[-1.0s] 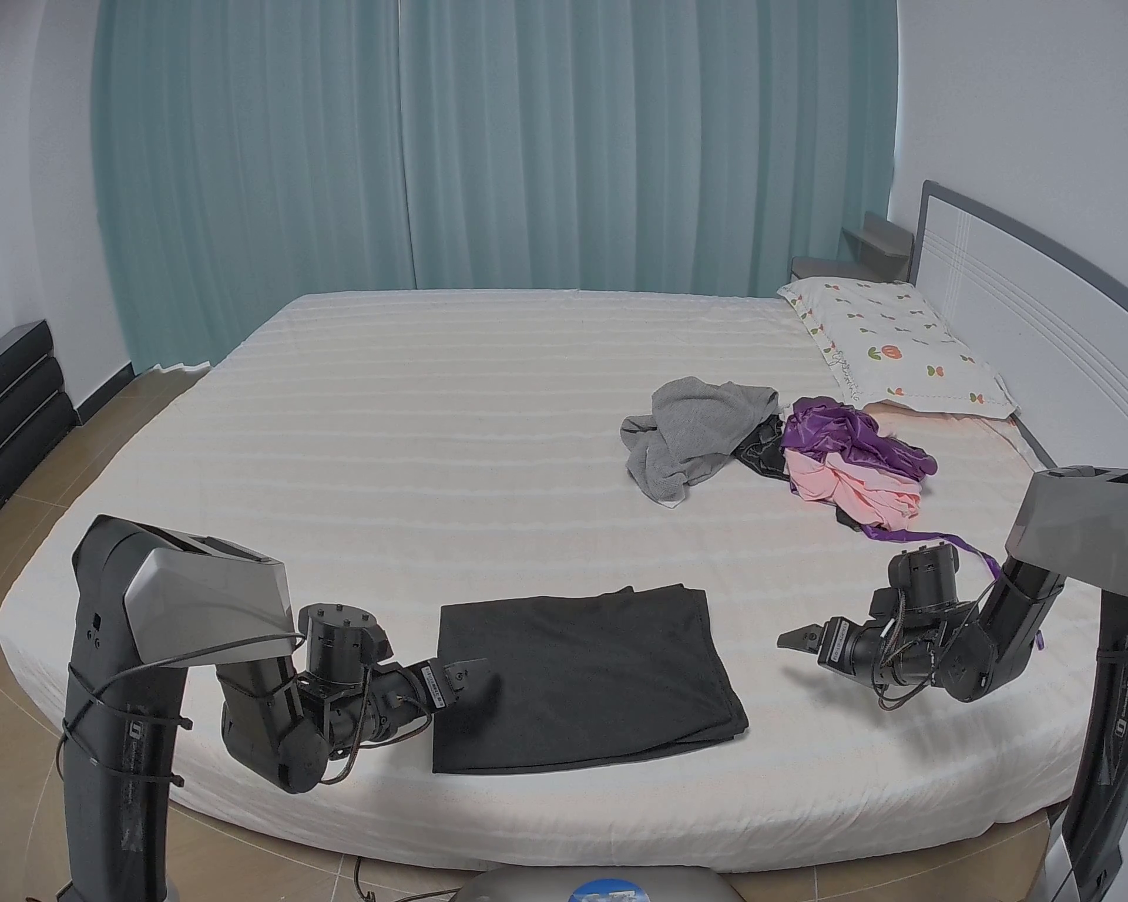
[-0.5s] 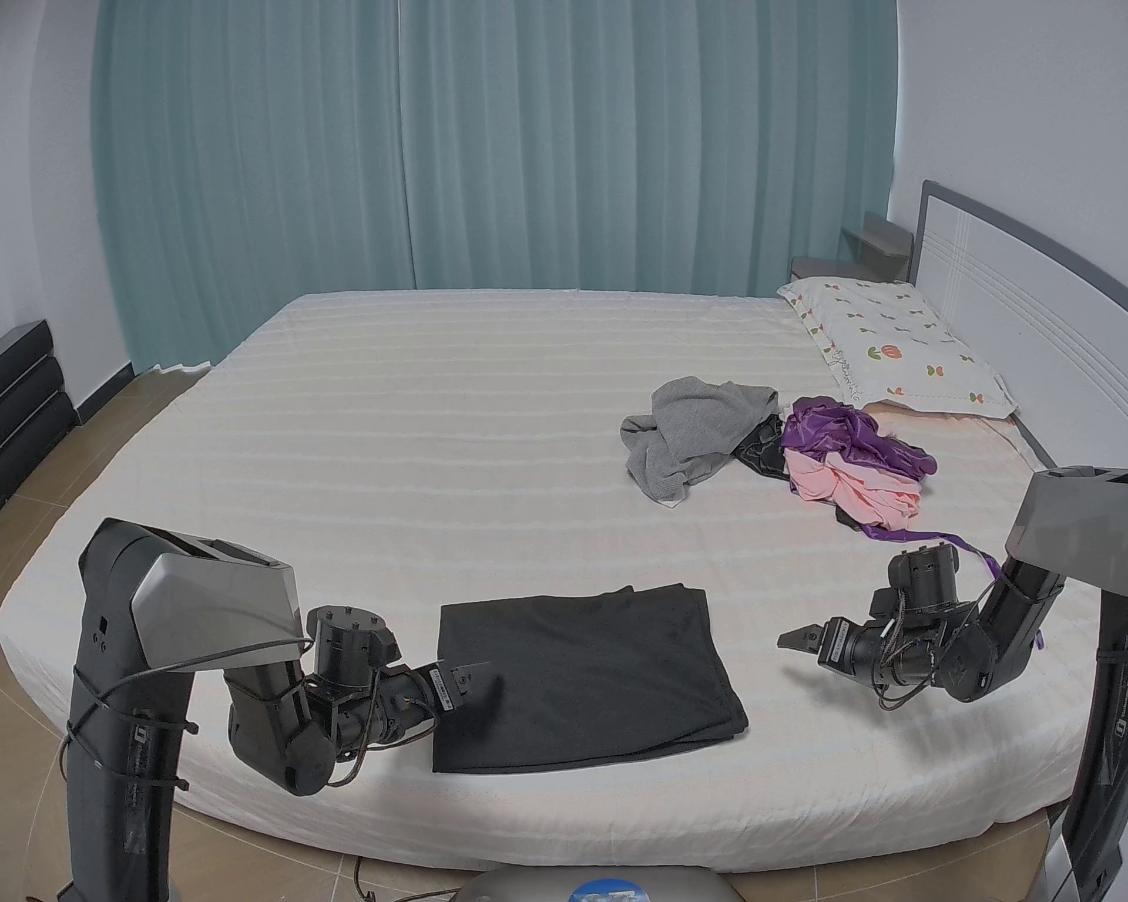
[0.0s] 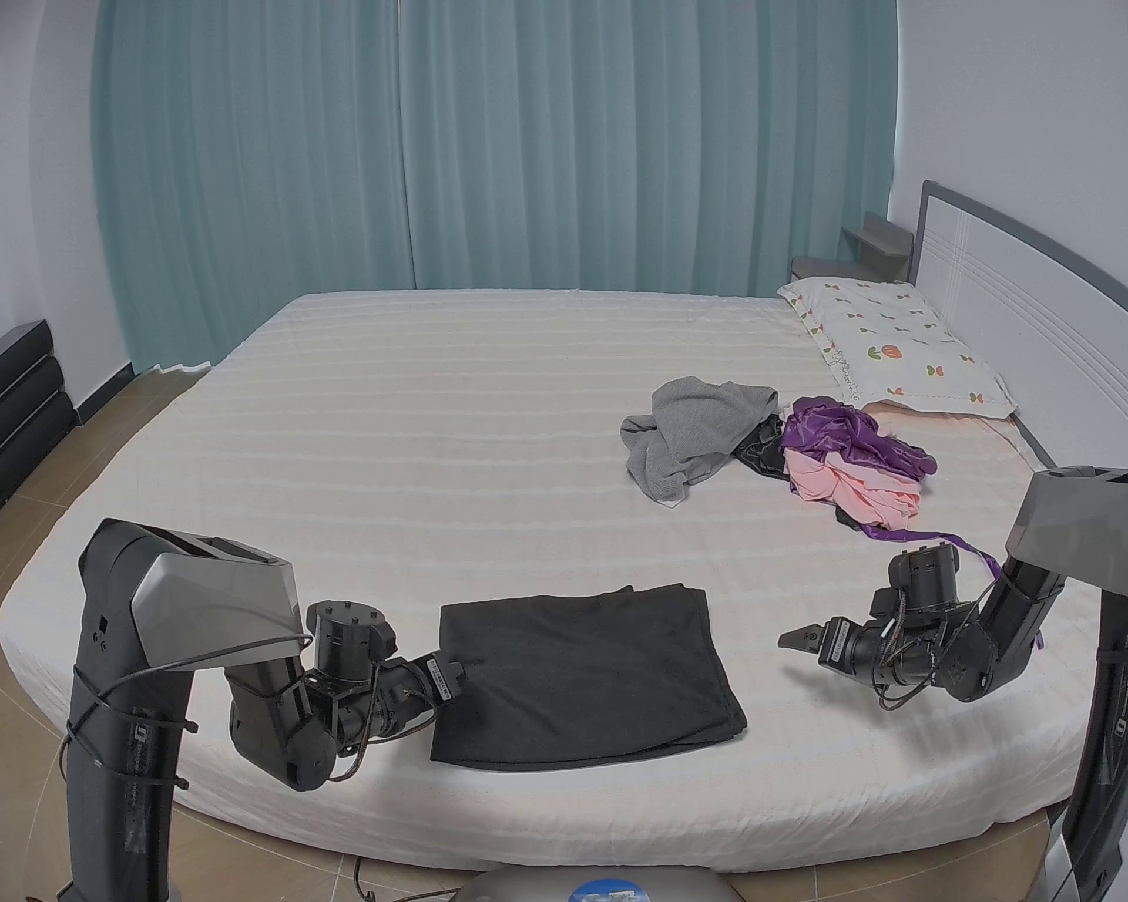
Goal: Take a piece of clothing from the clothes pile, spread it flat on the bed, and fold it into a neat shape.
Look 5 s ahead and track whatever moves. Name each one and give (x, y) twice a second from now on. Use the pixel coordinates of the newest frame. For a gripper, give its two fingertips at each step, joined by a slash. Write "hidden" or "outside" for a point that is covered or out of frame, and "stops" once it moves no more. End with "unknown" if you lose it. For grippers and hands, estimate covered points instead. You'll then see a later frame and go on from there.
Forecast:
robot's left gripper: (454, 670)/(458, 668) (452, 666)/(456, 664) (449, 661)/(453, 659) (448, 660)/(452, 658) (442, 655)/(446, 653) (440, 651)/(444, 649) (440, 651)/(444, 649) (442, 653)/(446, 650) (431, 665)/(458, 648) (407, 666)/(455, 620) (335, 599)/(381, 545)
robot's right gripper: (782, 642)/(836, 667) (782, 644)/(836, 669) (780, 647)/(834, 672) (779, 648)/(834, 673) (779, 649)/(833, 674) (777, 652)/(831, 676) (774, 654)/(829, 678) (761, 662)/(817, 684) (759, 663)/(816, 685) (759, 664)/(816, 685) (779, 612)/(839, 634)

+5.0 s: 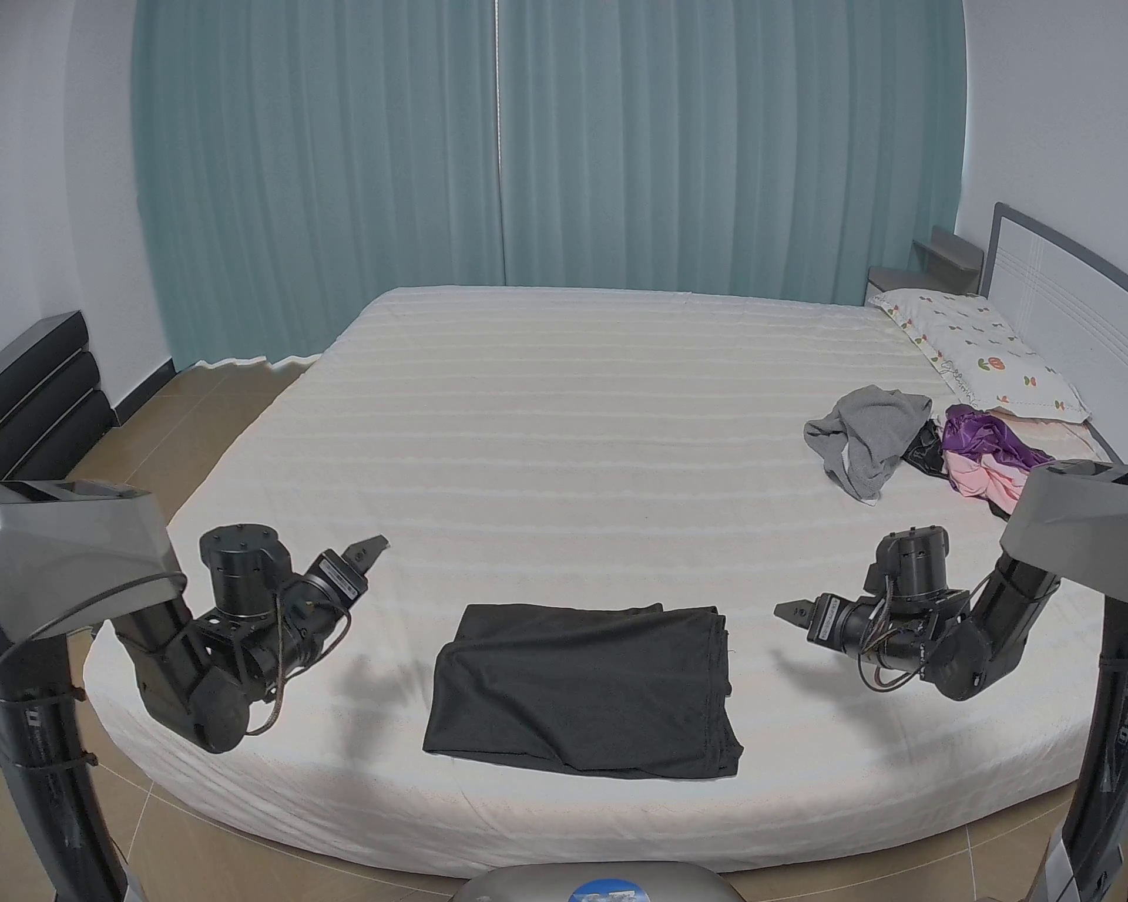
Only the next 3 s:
robot's left gripper: (335, 599)/(381, 545) (221, 527)/(276, 475) (87, 503)/(150, 469) (25, 592)/(91, 591) outside outside outside/(39, 723)
robot's right gripper: (779, 612)/(839, 634) (868, 569)/(933, 579) (980, 594)/(1044, 576) (1039, 673)/(1107, 623) (1097, 741)/outside outside (1094, 728)/outside

